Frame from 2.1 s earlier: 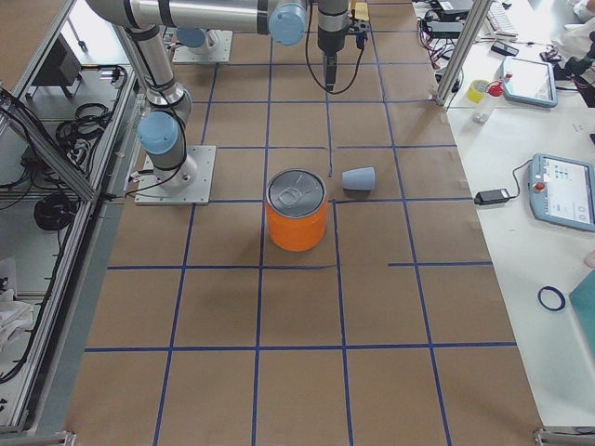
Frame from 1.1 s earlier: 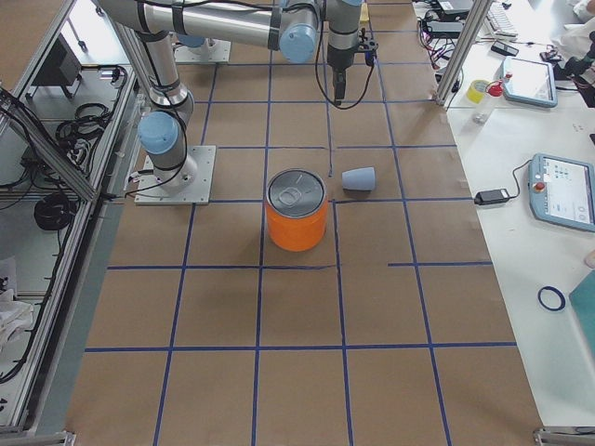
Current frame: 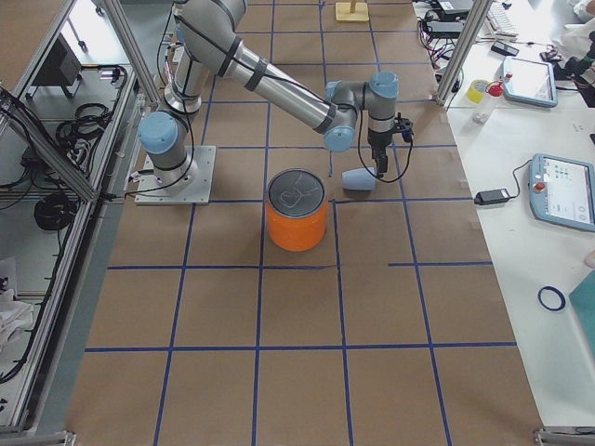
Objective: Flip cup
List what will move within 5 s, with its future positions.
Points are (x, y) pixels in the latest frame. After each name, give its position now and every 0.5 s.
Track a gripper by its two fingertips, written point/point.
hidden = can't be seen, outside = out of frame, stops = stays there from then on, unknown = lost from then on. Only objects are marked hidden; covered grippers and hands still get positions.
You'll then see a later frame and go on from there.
light blue cup: (359, 179) (359, 179) (359, 179) (359, 179) (359, 179) (359, 179) (360, 178) (360, 167) (361, 139) (362, 111) (357, 88)
left gripper: (381, 177)/(379, 168) (381, 180)/(379, 171) (380, 183)/(378, 174) (378, 185)/(376, 176) (376, 187)/(374, 177) (375, 186)/(373, 178) (374, 185)/(372, 178) (374, 172)/(372, 166) (376, 140)/(373, 134) (379, 107)/(374, 101) (369, 81)/(362, 76)

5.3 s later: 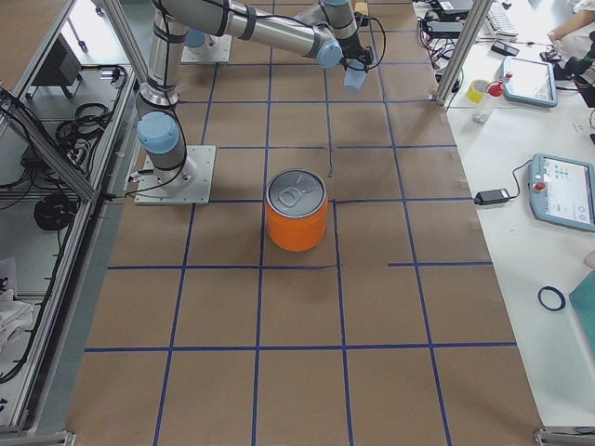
light blue cup: (354, 77) (346, 74) (340, 76) (335, 79) stops
left gripper: (363, 68)/(355, 64) (354, 64)/(346, 62) (348, 66)/(340, 65) (343, 69)/(335, 68) (342, 69)/(333, 69) (343, 69)/(333, 69) (344, 68)/(333, 69) (359, 54)/(349, 55) (385, 80)/(377, 76) (382, 95)/(376, 89) (365, 102)/(363, 95)

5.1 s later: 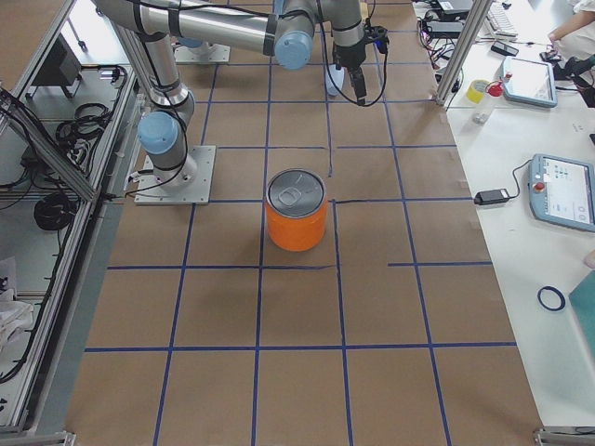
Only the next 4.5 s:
light blue cup: (335, 80) (336, 78) (337, 75) (344, 60) (351, 46) (358, 32) (357, 37) stops
left gripper: (362, 104)/(360, 97) (346, 102)/(345, 94) (331, 99)/(331, 92) (329, 95)/(329, 87) (326, 83)/(326, 76) (323, 72)/(323, 65) (323, 73)/(322, 66) (323, 75)/(322, 68) stops
right gripper: (337, 72)/(337, 65) (337, 71)/(337, 65) (339, 69)/(339, 64) (346, 54)/(346, 50) (352, 42)/(352, 37) (358, 31)/(358, 25) (356, 37)/(356, 31) outside outside outside

